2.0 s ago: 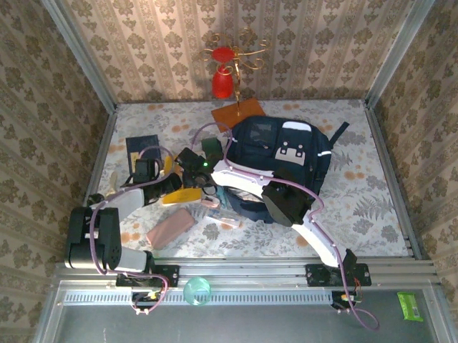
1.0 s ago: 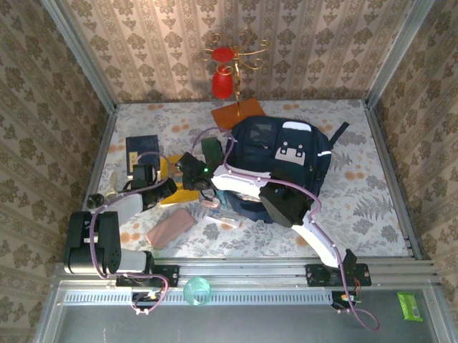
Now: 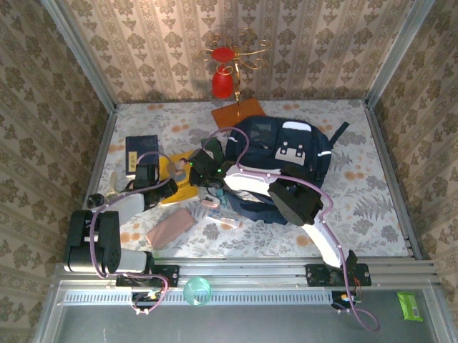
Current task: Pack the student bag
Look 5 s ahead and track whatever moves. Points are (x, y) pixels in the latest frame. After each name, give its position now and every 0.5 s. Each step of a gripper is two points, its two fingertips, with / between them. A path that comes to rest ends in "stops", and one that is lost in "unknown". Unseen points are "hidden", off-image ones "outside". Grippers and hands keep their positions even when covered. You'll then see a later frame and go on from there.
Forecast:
yellow book: (178, 177) (180, 174) (183, 171) (182, 170) (180, 169) (179, 167) (177, 165) (181, 166) (193, 170) (205, 174) (219, 189)
robot's left gripper: (162, 191)/(174, 185) (167, 189)/(181, 181) (165, 181)/(174, 168) (165, 185)/(173, 169) (170, 180)/(175, 169) (170, 173)/(172, 169) (170, 171)/(171, 169) (164, 162)/(166, 161) (182, 167)/(184, 166) (189, 177)/(190, 176) (202, 192)/(203, 191)
robot's right gripper: (193, 179)/(197, 179) (195, 171)/(195, 171) (194, 164)/(194, 164) (192, 162)/(193, 162) (196, 164)/(196, 164) (200, 167)/(201, 167) (199, 167)/(202, 168) (212, 172)/(226, 166) (244, 197)/(256, 187) (253, 191)/(254, 190) (265, 154)/(266, 154)

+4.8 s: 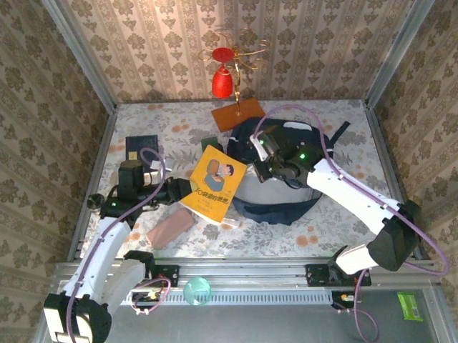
yellow book: (214, 185) (227, 195) (244, 191) (257, 180) (258, 173) (260, 167) (263, 162) (265, 159) (263, 159) (269, 159) hidden
robot's left gripper: (196, 187)/(197, 187) (206, 198)/(207, 197) (232, 193)/(234, 192) (246, 173)/(247, 172) (249, 167)/(250, 165) (246, 163)/(247, 161) (251, 161)/(252, 160) (252, 156)/(254, 155) (242, 165)/(250, 159) (206, 163)/(217, 159) (143, 159)/(159, 149)
robot's right gripper: (259, 166)/(260, 166) (265, 141)/(266, 141) (260, 137)/(261, 136) (258, 135)/(259, 135) (255, 135)/(256, 135) (254, 134)/(255, 134) (252, 135)/(252, 135) (250, 138)/(251, 138) (257, 142)/(258, 141) (273, 149)/(274, 149) (261, 161)/(275, 157)

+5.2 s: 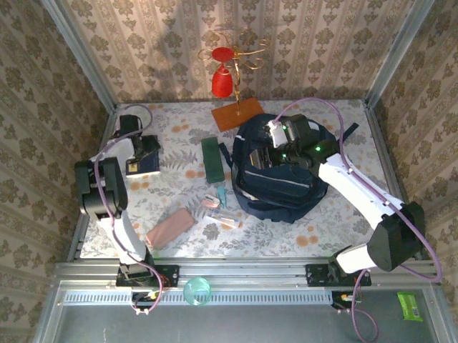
dark blue book: (142, 156) (152, 159) (185, 176) (185, 176) (185, 176) (189, 176) (191, 175) (192, 167) (192, 154) (221, 139) (268, 123)
robot's left gripper: (140, 155)/(155, 146) (154, 163)/(168, 154) (178, 178)/(193, 171) (159, 173)/(173, 164) (165, 175)/(176, 168) (172, 176)/(180, 171) (178, 175)/(180, 173) (178, 171)/(178, 171) (171, 150)/(171, 150) (187, 141)/(187, 141) (194, 150)/(201, 145)
robot's right gripper: (254, 158)/(269, 153) (252, 156)/(267, 152) (239, 157)/(254, 154) (186, 179)/(202, 175) (190, 183)/(204, 181) (188, 181)/(201, 180) (189, 182)/(199, 181) (187, 182)/(199, 181) (199, 155)/(216, 155) (209, 154)/(216, 157) (247, 143)/(248, 143)

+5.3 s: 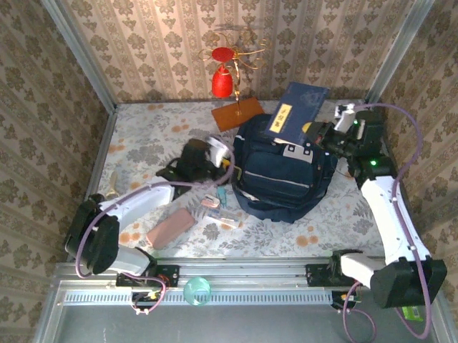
dark blue book: (296, 114) (306, 126) (300, 141) (282, 172) (261, 192) (261, 180) (273, 176) (280, 173) (279, 166) (278, 159) hidden
robot's left gripper: (229, 162)/(239, 169) (259, 184)/(260, 197) (259, 176)/(259, 176) (257, 141)/(257, 141) (259, 132)/(259, 132) (258, 133)/(259, 134) (259, 134)/(259, 134) (265, 132)/(265, 132) (266, 130)/(266, 130) (265, 134)/(265, 135) (262, 157)/(262, 157)
robot's right gripper: (304, 128)/(304, 129) (313, 136)/(314, 137) (313, 146)/(313, 146) (301, 180)/(302, 180) (273, 209)/(273, 209) (269, 184)/(270, 184) (287, 188)/(287, 189) (284, 184)/(284, 185) (282, 169)/(283, 170) (285, 165)/(292, 171) (299, 177)/(310, 181)

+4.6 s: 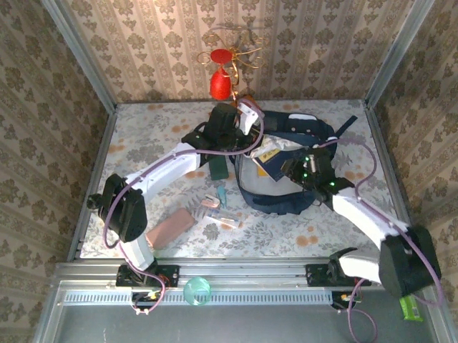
navy backpack: (283, 161) (284, 161) (285, 161) (287, 162) (285, 159) (284, 159) (283, 159) (283, 159) (283, 159) (283, 156) (288, 149)
dark green case: (217, 157) (217, 157) (217, 157) (217, 157) (216, 157) (209, 157) (203, 157) stops
robot's left gripper: (263, 136)/(263, 136) (261, 162)/(262, 162) (267, 184)/(267, 184) (301, 192)/(303, 195) (246, 160)/(259, 163) (231, 159)/(242, 158) (215, 160)/(226, 158) (233, 163)/(245, 161) (234, 165)/(245, 162) (242, 167)/(243, 167) (253, 167)/(253, 167)
robot's right gripper: (286, 167)/(295, 172) (303, 171)/(315, 176) (315, 166)/(326, 174) (320, 152)/(330, 158) (306, 138)/(321, 141) (284, 172)/(299, 173) (298, 174)/(312, 176) (297, 171)/(311, 173) (298, 174)/(312, 177) (300, 164)/(313, 168) (301, 145)/(316, 147)

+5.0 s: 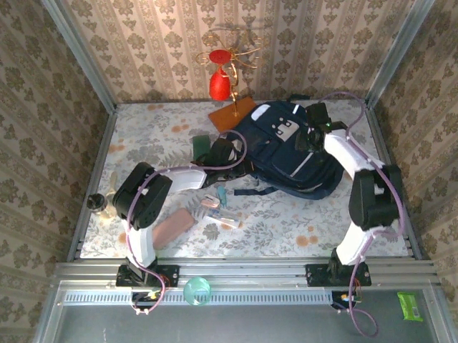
robot's right gripper: (301, 145)/(316, 147) (267, 185)/(278, 182) (254, 194)/(264, 192) (256, 186)/(266, 184) (260, 182)/(261, 181) (273, 189)/(273, 189) (250, 187)/(260, 185) (249, 180)/(258, 179) (256, 181)/(259, 180) (265, 186)/(266, 186) (279, 190)/(280, 190)

